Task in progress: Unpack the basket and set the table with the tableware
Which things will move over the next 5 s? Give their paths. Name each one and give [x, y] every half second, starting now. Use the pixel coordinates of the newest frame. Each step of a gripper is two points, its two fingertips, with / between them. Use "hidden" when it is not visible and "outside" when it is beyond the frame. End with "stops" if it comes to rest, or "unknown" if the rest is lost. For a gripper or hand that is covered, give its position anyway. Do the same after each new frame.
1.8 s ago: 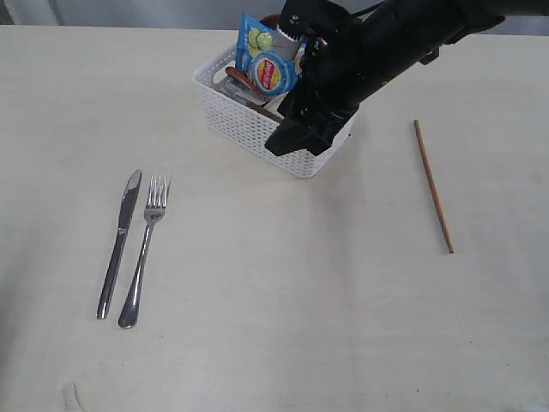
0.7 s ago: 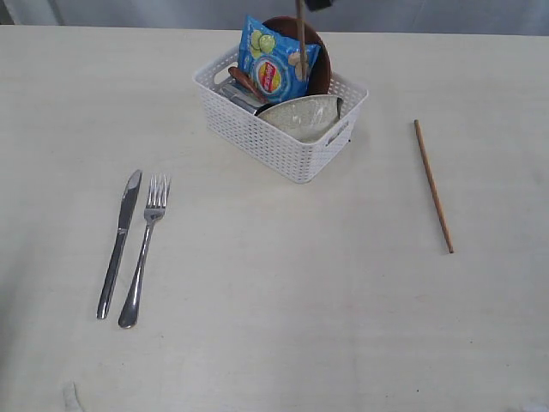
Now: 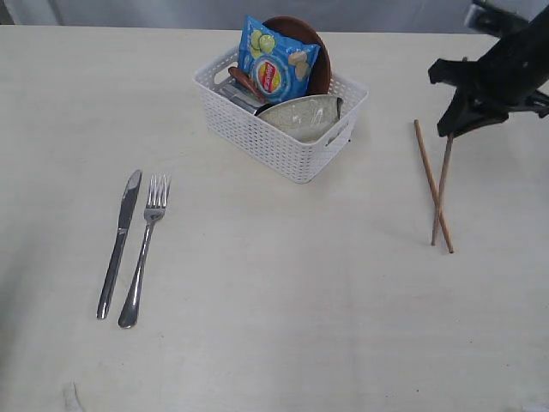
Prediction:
wooden chopstick: [449, 153] [418, 179] [375, 180] [363, 180] [358, 180] stops
blue bag of chips: [277, 60] [277, 60] [277, 60] [277, 60] [276, 60] [273, 61] [271, 61] [268, 62] [266, 63] [315, 59] [364, 55]
brown wooden plate: [293, 57] [293, 57] [293, 57] [293, 57] [291, 57] [288, 58] [285, 59] [283, 60] [282, 60] [330, 61] [378, 63]
dark wooden spoon: [261, 96] [261, 96] [261, 96] [261, 96] [261, 96] [261, 96] [261, 96] [258, 98] [254, 100] [251, 107] [247, 114]
robot's right gripper: [443, 126]/[447, 127] [406, 147]/[422, 150] [399, 92]/[419, 97] [328, 35]/[348, 36] [305, 28]/[334, 22] [290, 59]/[314, 51] [291, 58]/[308, 53] [289, 57]/[306, 52] [294, 52]/[305, 48] outside [450, 1]/[459, 4]

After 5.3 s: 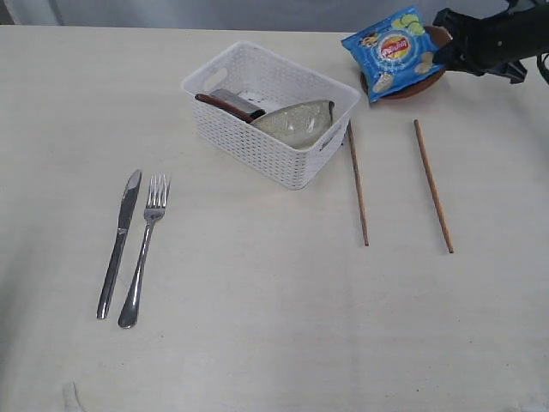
blue bag of chips: [393, 53] [406, 64] [412, 68] stops
brown wooden plate: [407, 64] [413, 79] [415, 85] stops
dark wooden spoon: [245, 118] [245, 118] [245, 118] [245, 118] [245, 118] [252, 120] [280, 98] [325, 34] [422, 60] [447, 108] [452, 157]
pale ceramic bowl: [293, 128] [293, 128] [293, 128] [293, 128] [293, 128] [294, 136] [296, 148] stops
robot's right gripper: [435, 64]/[443, 69] [461, 68]/[481, 82] outside [212, 73]/[224, 49] [188, 107]/[200, 75] [198, 112]/[204, 100] [198, 82]/[201, 75] outside outside [445, 115]/[453, 116] [429, 142]/[454, 143]

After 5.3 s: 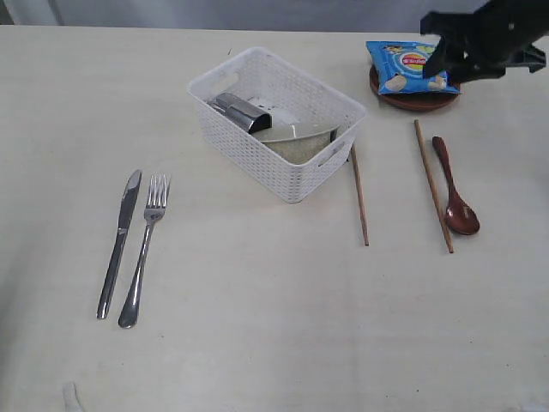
white plastic basket: [277, 124] [277, 124] [277, 124] [277, 124] [281, 128] [281, 128] [281, 128] [282, 111] [286, 91] stops
pale ceramic bowl: [296, 146] [296, 146] [296, 146] [296, 146] [299, 146] [277, 80] [257, 180] [278, 163] [305, 119] [258, 188] [253, 233]
stainless steel cup: [241, 116] [241, 116] [241, 116] [241, 116] [243, 116] [244, 119] hidden [248, 98] [252, 83] [253, 77] [253, 77]
robot's right gripper: [422, 72]/[447, 80] [320, 90]/[336, 80] [301, 136]/[306, 116] [293, 152]/[300, 132] [290, 150]/[291, 147] [268, 85]/[269, 82] [222, 204]/[221, 200] [272, 179]/[273, 175] [284, 128]/[286, 125] [244, 215]/[244, 210] [233, 292]/[233, 285]

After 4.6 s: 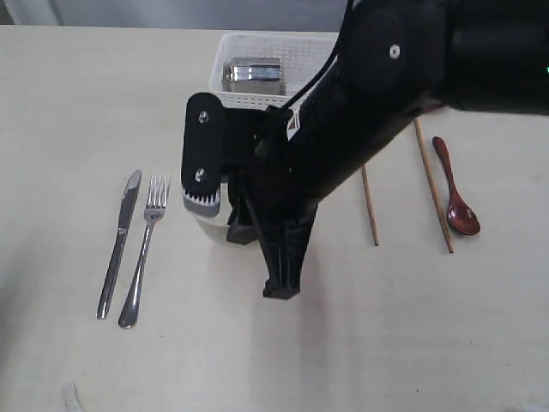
pale ceramic bowl: [245, 206] [255, 239] [256, 248] [252, 246] [259, 228] [258, 217] [246, 212] [241, 213] stops
robot's right gripper: [236, 235]/[236, 230] [233, 293]/[233, 287] [239, 304]/[239, 298] [237, 303]/[237, 297] [227, 281]/[227, 276] [241, 256]/[242, 251] [228, 247]/[230, 241] [219, 250]/[228, 216] [292, 40]/[318, 27] outside/[316, 8] [272, 54]/[288, 66]

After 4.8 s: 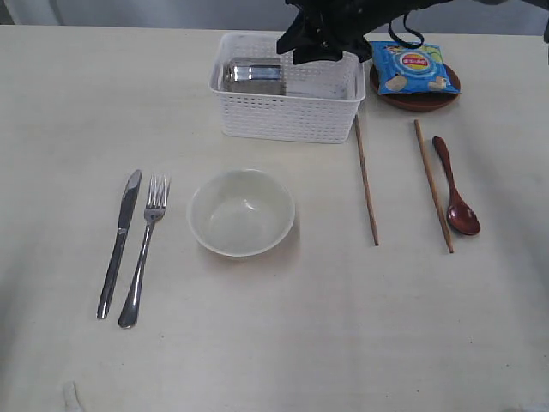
stainless steel cup: [253, 77] [257, 76] [264, 47] [224, 52] [173, 89] [168, 115] [159, 125] [149, 125] stops
robot's right gripper: [278, 47]/[294, 58] [264, 66]/[280, 75] [259, 40]/[262, 41] [208, 28]/[212, 27] [120, 113]/[124, 111] [152, 128]/[155, 126] [137, 132]/[156, 120] [134, 120]/[152, 108] [110, 52]/[128, 42] outside [450, 129]/[450, 129]

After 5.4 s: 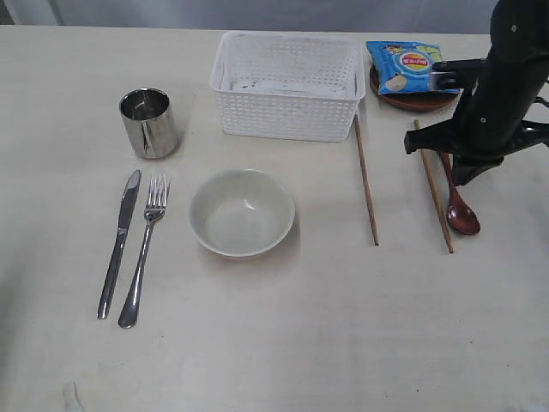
dark wooden spoon: [455, 187] [455, 187] [456, 188] [360, 125] [237, 138] [229, 177] [228, 187] stops
robot's right gripper: [459, 179]/[459, 179] [435, 155]/[464, 154] [444, 173]/[453, 173] [337, 87]/[347, 84] [204, 140]/[214, 135] [208, 164]/[216, 158] [204, 185]/[227, 167] [198, 152]/[220, 132] [353, 110]/[380, 103] [363, 171]/[378, 169] [368, 182]/[372, 182]

